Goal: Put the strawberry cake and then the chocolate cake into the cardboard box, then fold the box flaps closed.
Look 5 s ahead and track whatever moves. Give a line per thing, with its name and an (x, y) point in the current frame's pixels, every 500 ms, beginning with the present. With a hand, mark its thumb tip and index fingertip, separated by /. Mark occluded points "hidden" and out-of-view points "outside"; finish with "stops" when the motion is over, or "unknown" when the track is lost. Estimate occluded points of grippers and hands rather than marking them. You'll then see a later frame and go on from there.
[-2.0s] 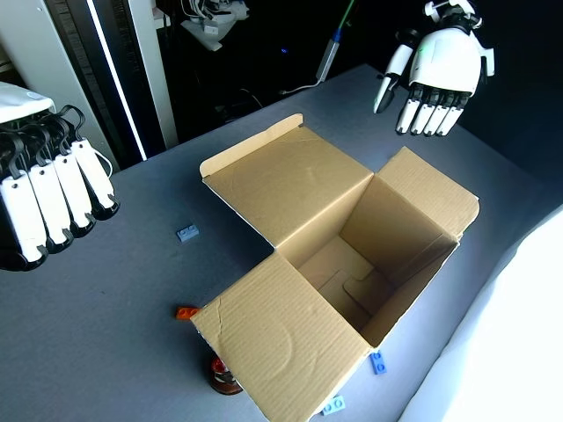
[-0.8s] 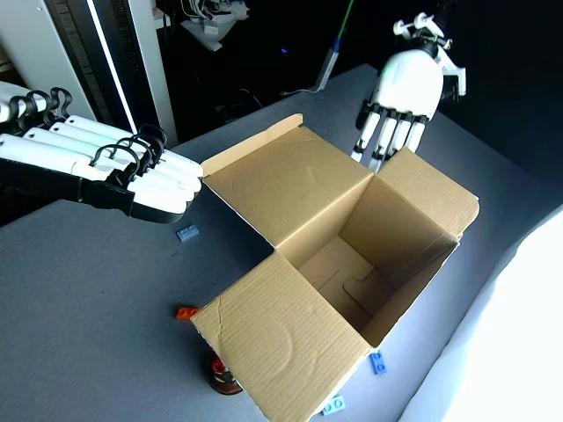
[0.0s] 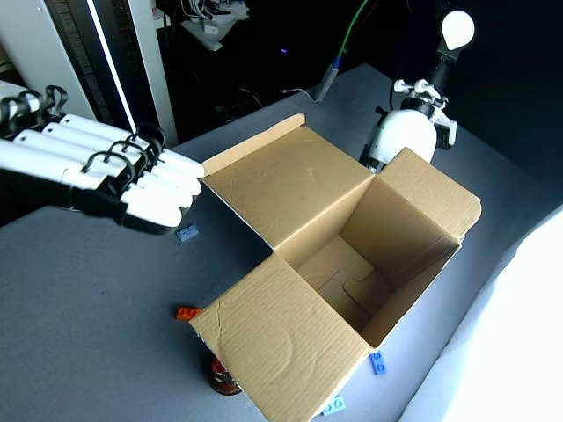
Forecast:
left robot hand: (81, 198)/(201, 171) (78, 214)/(195, 226) (84, 230)/(177, 282) (105, 216)/(176, 297) (105, 216)/(172, 304) (107, 213)/(174, 300) (108, 211)/(176, 298) (108, 211)/(176, 298) (107, 213)/(174, 301) stops
right robot hand: (363, 165)/(363, 202) (376, 162)/(385, 195) (383, 161)/(396, 193) (389, 170)/(401, 204) (392, 182)/(399, 211) (393, 188)/(396, 212) (397, 190)/(398, 213) (398, 191)/(397, 212) (407, 177)/(407, 199) (417, 159)/(419, 184) (427, 144)/(430, 170)

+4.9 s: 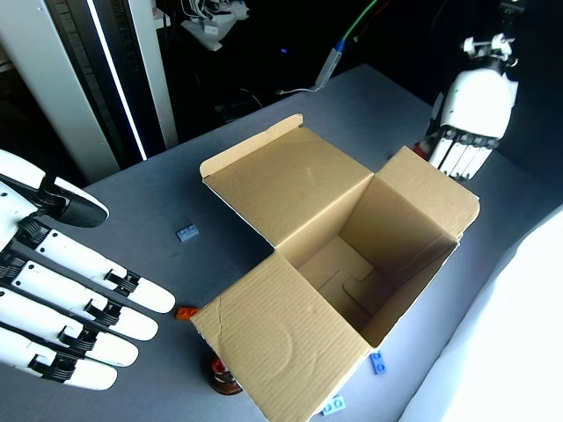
strawberry roll cake: (430, 156) (442, 142) (454, 128) (454, 127) (461, 127) (426, 135) (397, 152) (384, 177) (383, 203) (386, 216) (345, 254)
left robot hand: (106, 216)/(172, 304) (107, 215)/(172, 305) (107, 215)/(172, 306) (108, 213)/(172, 304) (109, 211)/(172, 306) (114, 203)/(177, 293) (117, 199)/(182, 284) (115, 200)/(185, 280) (115, 200)/(186, 278) (114, 201)/(186, 278) (112, 207)/(186, 279)
right robot hand: (424, 147)/(428, 172) (438, 133)/(439, 160) (452, 119)/(449, 149) (452, 116)/(447, 147) (460, 112)/(458, 145) (427, 123)/(414, 152) (398, 138)/(376, 165) (384, 161)/(358, 188) (380, 186)/(353, 217) (383, 198)/(355, 233) (364, 202)/(327, 263)

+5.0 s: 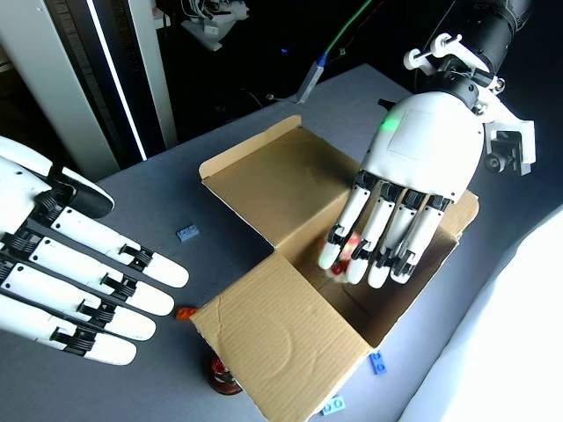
strawberry roll cake: (340, 258) (327, 292) (314, 290) stops
left robot hand: (112, 207)/(186, 279) (99, 228)/(177, 301) (75, 267)/(166, 330) (62, 302)/(154, 376) (87, 323)/(177, 383) (133, 321)/(213, 384) (176, 318)/(245, 380) (206, 321)/(262, 380) (218, 334)/(273, 385) (217, 341)/(273, 386) (217, 346)/(273, 387)
right robot hand: (362, 202)/(325, 266) (377, 181)/(367, 260) (407, 165)/(428, 245) (428, 141)/(461, 210) (418, 121)/(446, 182) (391, 114)/(412, 159) (383, 117)/(404, 157) (376, 117)/(406, 158) (374, 119)/(400, 160) (365, 119)/(384, 166) (360, 121)/(374, 171)

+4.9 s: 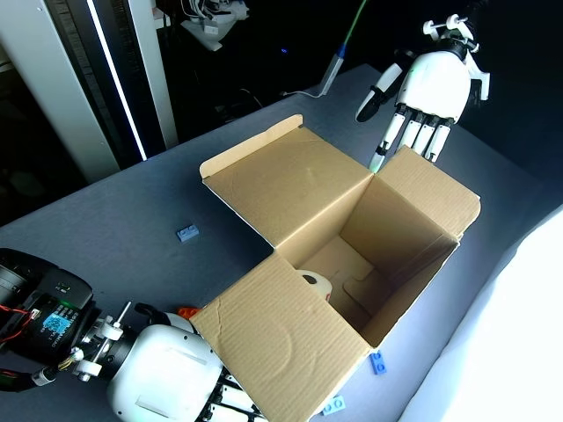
chocolate cake: hidden hidden hidden (194, 363) (166, 388) hidden hidden hidden hidden hidden hidden
left robot hand: (216, 345)/(274, 387) (217, 346)/(272, 387) (218, 352)/(244, 381) (194, 351)/(222, 379) (159, 368)/(186, 404) (212, 337)/(255, 365) (321, 229)/(374, 239) (352, 233)/(387, 244) (344, 236)/(379, 250) (330, 217)/(417, 244) (296, 225)/(409, 270)
right robot hand: (359, 120)/(373, 171) (369, 123)/(382, 174) (364, 122)/(378, 174) (364, 122)/(378, 174) (364, 122)/(378, 174) (366, 122)/(380, 174) (366, 122)/(380, 174) (366, 122)/(380, 174) (366, 122)/(380, 174) (371, 124)/(393, 169) (378, 124)/(406, 166)

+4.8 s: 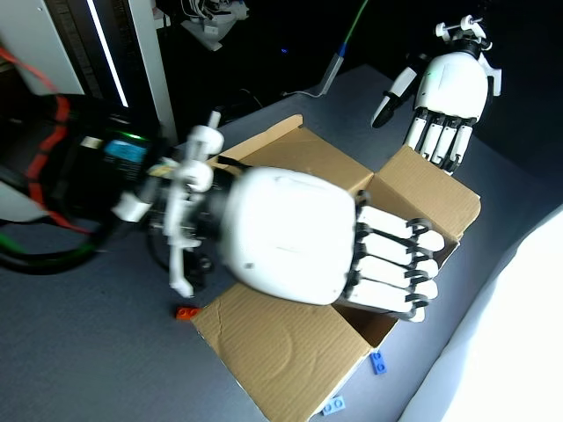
cardboard box: (333, 262) (333, 262) (333, 261) (331, 262) (327, 264) (324, 266) (327, 256) (330, 246) stops
left robot hand: (321, 207)/(439, 241) (258, 253)/(364, 313) (196, 299)/(288, 386) (170, 315)/(246, 409) (186, 294)/(245, 377) (201, 274)/(245, 345) (231, 262)/(286, 333) (260, 249)/(327, 321) (277, 227)/(346, 294) (283, 226)/(350, 287) (283, 228)/(350, 287)
right robot hand: (374, 126)/(401, 166) (384, 121)/(413, 165) (394, 117)/(426, 165) (390, 117)/(417, 168) (369, 124)/(385, 180) (349, 131)/(353, 192) (349, 135)/(352, 197) (348, 140)/(352, 203) (379, 126)/(396, 190) (388, 108)/(404, 167) (372, 100)/(379, 156)

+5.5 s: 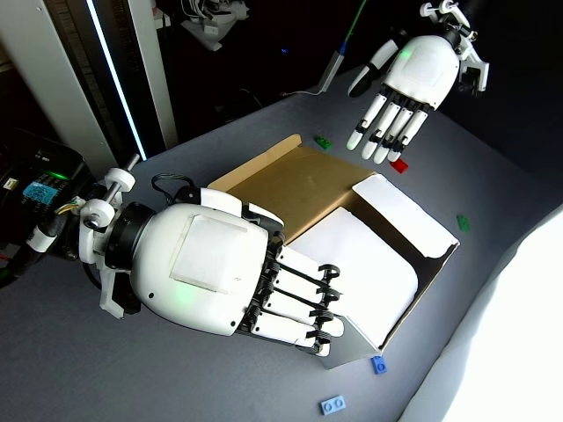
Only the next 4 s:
cardboard box: (333, 252) (331, 247) (331, 244) (330, 243) (332, 234) (337, 231) (353, 245) (363, 255) (362, 267)
left robot hand: (281, 229)/(349, 287) (269, 250)/(335, 331) (242, 286)/(304, 397) (199, 312)/(261, 420) (201, 304)/(253, 416) (202, 297)/(247, 412) (202, 294)/(248, 412) stops
right robot hand: (351, 95)/(350, 148) (338, 98)/(336, 148) (320, 100)/(317, 147) (298, 97)/(298, 139) (294, 92)/(301, 133) (295, 84)/(304, 125) (312, 65)/(309, 115) (331, 85)/(331, 143) (341, 118)/(346, 183)

